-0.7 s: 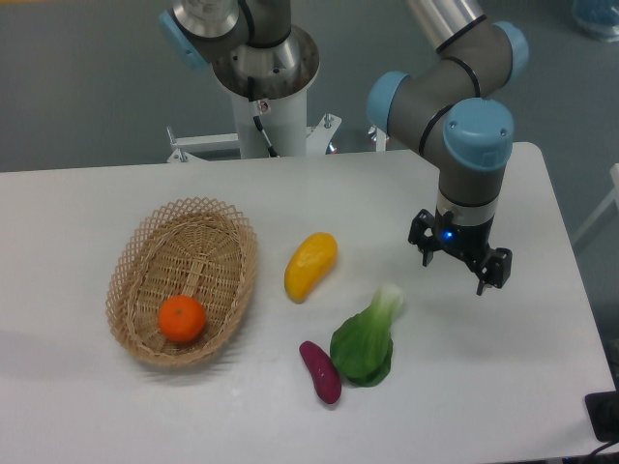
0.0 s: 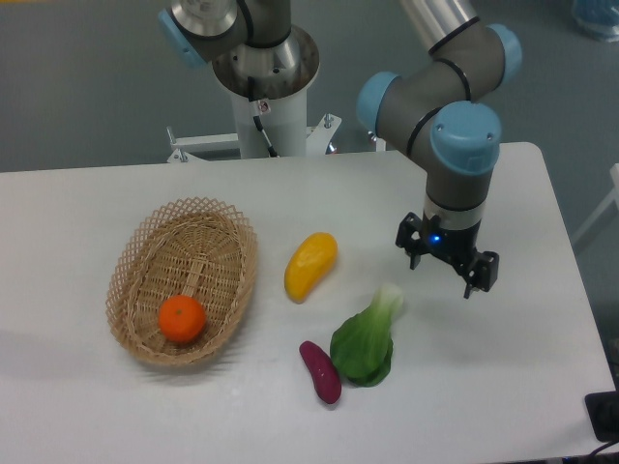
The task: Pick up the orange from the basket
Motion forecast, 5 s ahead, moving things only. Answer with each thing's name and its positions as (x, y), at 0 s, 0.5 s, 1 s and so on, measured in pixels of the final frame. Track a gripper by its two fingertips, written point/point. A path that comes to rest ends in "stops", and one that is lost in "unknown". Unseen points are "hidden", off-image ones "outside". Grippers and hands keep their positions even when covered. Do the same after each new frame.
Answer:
orange: (182, 319) (182, 319) (182, 319) (182, 319) (182, 319) (181, 320) (182, 321) (190, 321) (197, 321) (251, 315) (317, 305)
gripper: (470, 292)/(421, 266) (413, 307)/(363, 283) (348, 326)/(293, 310) (272, 333)/(216, 316) (227, 324)/(174, 305) (204, 318)/(156, 298) (203, 324)/(157, 303) (191, 327)/(173, 321) (206, 322)/(188, 317) (260, 317)/(241, 312) (334, 310)/(314, 305)

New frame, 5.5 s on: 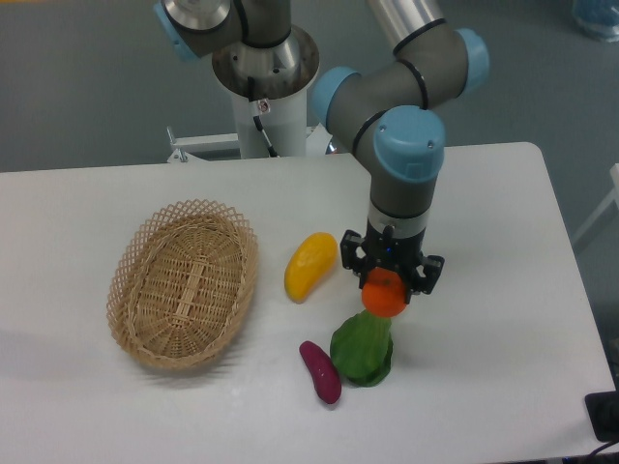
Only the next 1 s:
orange: (385, 294) (409, 290) (428, 289)
gripper: (394, 297)/(373, 291) (423, 291)/(402, 281) (439, 295)/(418, 284)

